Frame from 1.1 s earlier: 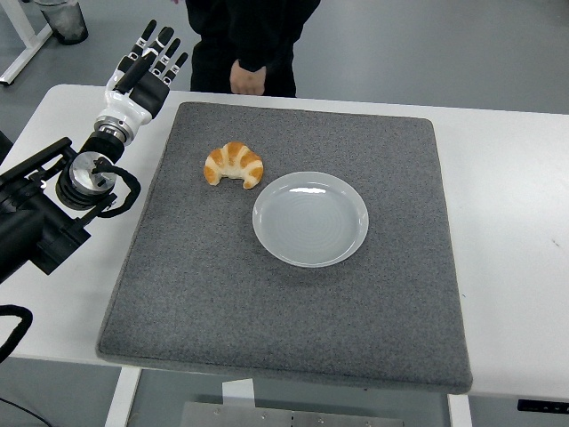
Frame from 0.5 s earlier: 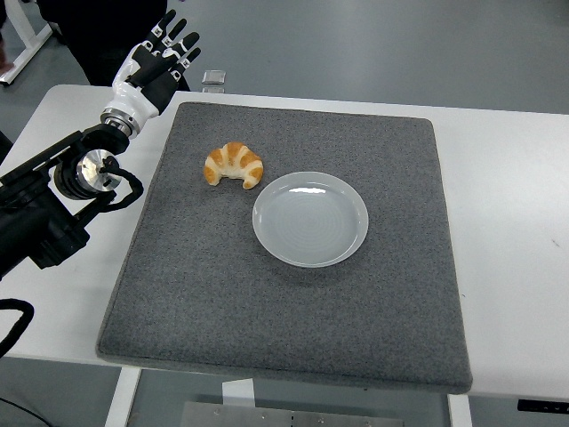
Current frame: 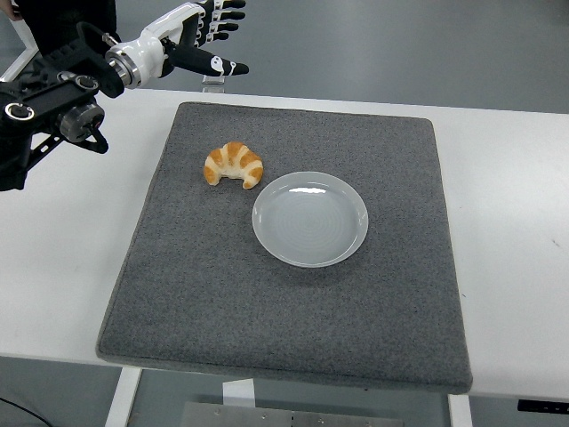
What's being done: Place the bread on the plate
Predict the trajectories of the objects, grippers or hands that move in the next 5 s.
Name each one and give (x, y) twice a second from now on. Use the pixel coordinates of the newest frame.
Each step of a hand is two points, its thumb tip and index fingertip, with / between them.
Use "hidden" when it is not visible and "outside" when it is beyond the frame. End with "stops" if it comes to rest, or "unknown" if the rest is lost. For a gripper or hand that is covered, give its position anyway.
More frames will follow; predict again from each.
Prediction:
croissant: (234, 164) (234, 164) (234, 164) (234, 164) (234, 164) (234, 164) (235, 162) (241, 137) (255, 47) (327, 119) (317, 186)
black and white robot hand: (248, 69)/(245, 3) (231, 126)/(261, 62) (219, 165)/(259, 113) (236, 183)/(270, 134) (243, 187)/(275, 141) (242, 185)/(270, 151) (243, 180)/(263, 158) (251, 153)/(270, 136) (265, 67)/(289, 47) (333, 141)/(367, 126) (321, 205)/(353, 197)

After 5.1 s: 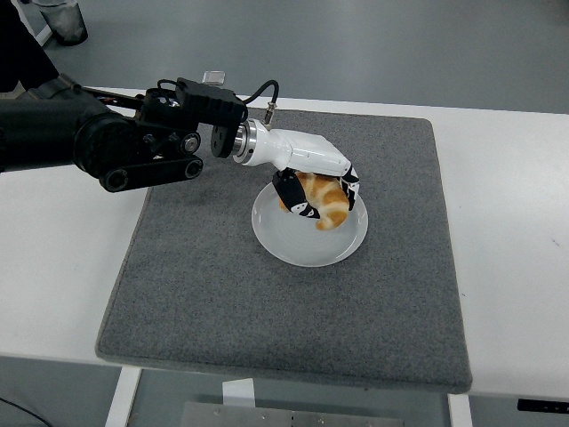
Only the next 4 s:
croissant: (316, 197) (302, 222) (300, 221) (301, 222) (305, 221) stops
black and white robot hand: (319, 216)/(350, 209) (305, 237)/(333, 230) (303, 236)/(330, 229) (303, 238)/(341, 221) (319, 205)/(371, 156) (342, 113)/(374, 43) (298, 27)/(283, 0) (232, 15)/(208, 9) (196, 32)/(173, 23)

